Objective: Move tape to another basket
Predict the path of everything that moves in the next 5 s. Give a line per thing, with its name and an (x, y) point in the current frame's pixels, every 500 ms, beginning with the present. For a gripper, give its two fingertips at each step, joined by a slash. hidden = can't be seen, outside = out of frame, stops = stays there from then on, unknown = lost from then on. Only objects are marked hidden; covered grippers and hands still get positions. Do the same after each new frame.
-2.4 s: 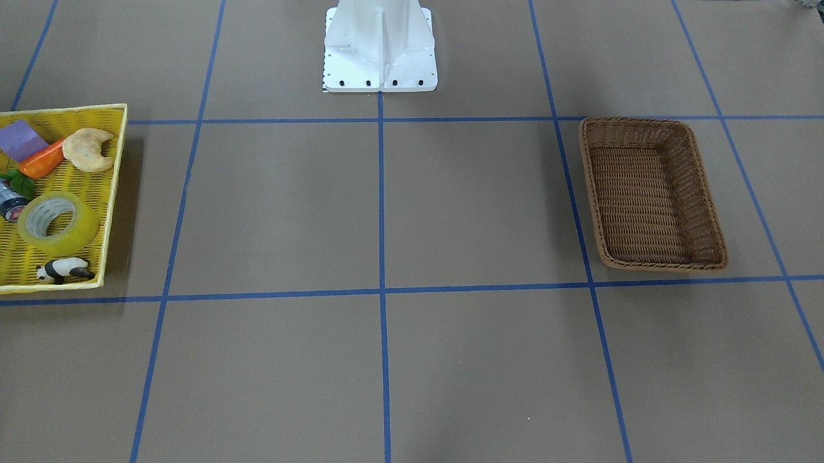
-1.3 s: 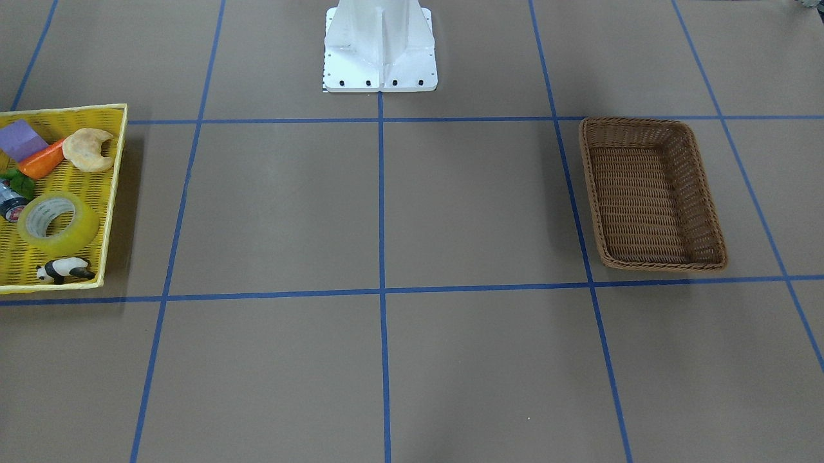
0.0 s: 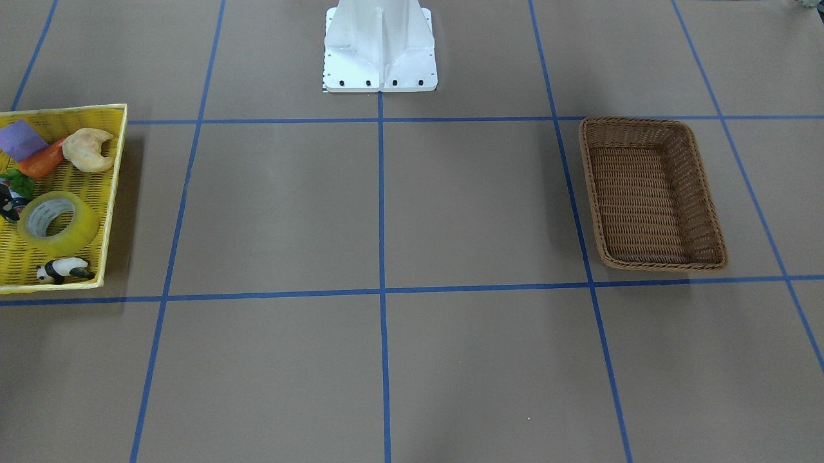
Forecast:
yellow tape roll: (58, 223) (58, 224) (58, 225) (57, 227) (52, 231) (64, 245) (170, 249) (281, 244) (391, 239) (436, 242) (472, 247)
robot's left gripper: outside outside outside outside outside outside outside outside outside/(788, 180) (712, 228)/(665, 185) (640, 230)/(596, 186)
robot's right gripper: (30, 217)/outside (54, 214)/(10, 239) (61, 220)/(23, 242) (55, 237)/(45, 244) (37, 240)/(26, 247) (46, 257)/(33, 264) (161, 262)/(148, 270) (296, 249)/(284, 255) (390, 256)/(377, 261) (445, 275)/(432, 281) (466, 265)/(453, 270)

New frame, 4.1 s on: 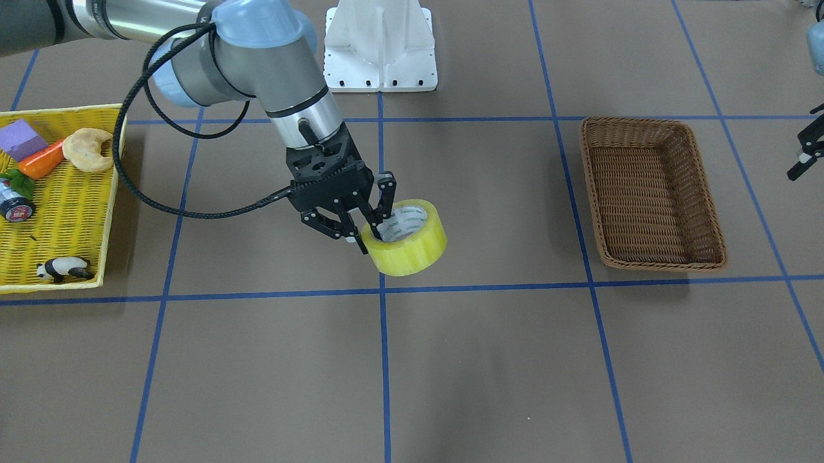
yellow tape roll: (404, 238) (440, 243) (477, 247) (494, 239) (505, 227) (505, 216) (492, 198) (484, 183) stops
robot's left gripper: outside/(779, 182) (696, 227)/(650, 183) (637, 233)/(592, 189) (592, 233)/(548, 194) (546, 219)/(507, 176) (543, 215)/(505, 171) (544, 213)/(507, 169) (536, 201)/(501, 157) (536, 202)/(500, 158) (531, 199)/(498, 156) (514, 190)/(495, 163)
robot's right gripper: (398, 260)/(385, 265) (450, 274)/(437, 279) (467, 265)/(454, 270) (469, 262)/(456, 268) (489, 243)/(476, 249) (472, 217)/(460, 224) (468, 201)/(457, 208) (469, 201)/(458, 208) (475, 197)/(463, 204) stops

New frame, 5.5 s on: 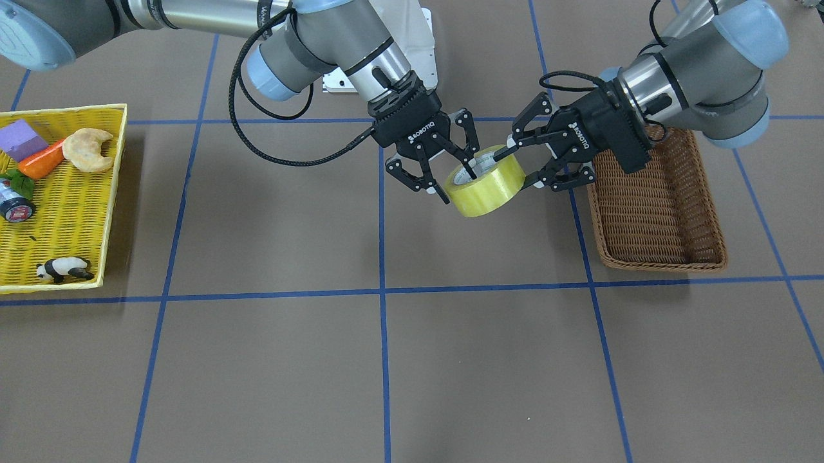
yellow tape roll: (484, 181) (488, 181) (525, 175) (567, 168) (610, 161) (667, 166) (673, 174) (676, 182) (653, 198) (621, 217) (621, 217)
robot's left gripper: (512, 189)/(493, 163) (515, 189)/(496, 164) (527, 188)/(508, 166) (570, 176)/(555, 156) (630, 162)/(622, 146) (683, 159)/(683, 149) (706, 166)/(708, 160) (699, 173)/(696, 167) (706, 175)/(699, 164) (711, 174)/(701, 159) (779, 189)/(747, 171)
robot's right gripper: (491, 171)/(445, 200) (460, 171)/(411, 202) (361, 233)/(305, 254) (201, 289)/(138, 304) (87, 305)/(18, 318) outside outside outside outside outside outside

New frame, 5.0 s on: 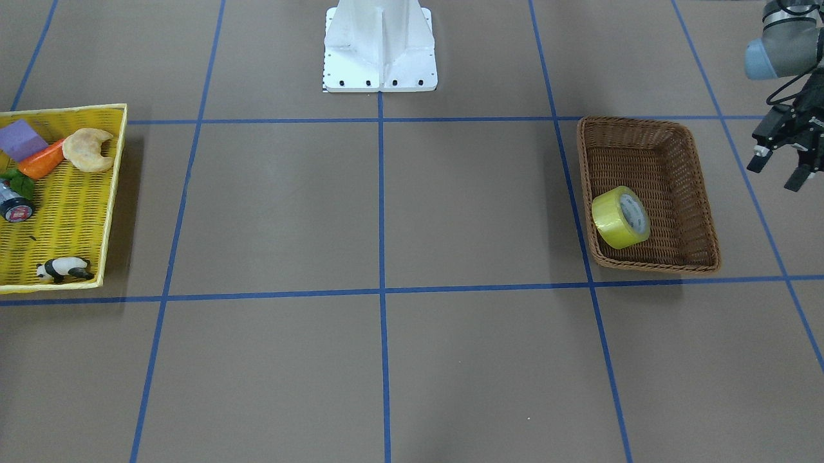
robot's left gripper: (787, 190)/(752, 173) outside/(811, 173) outside outside outside stops

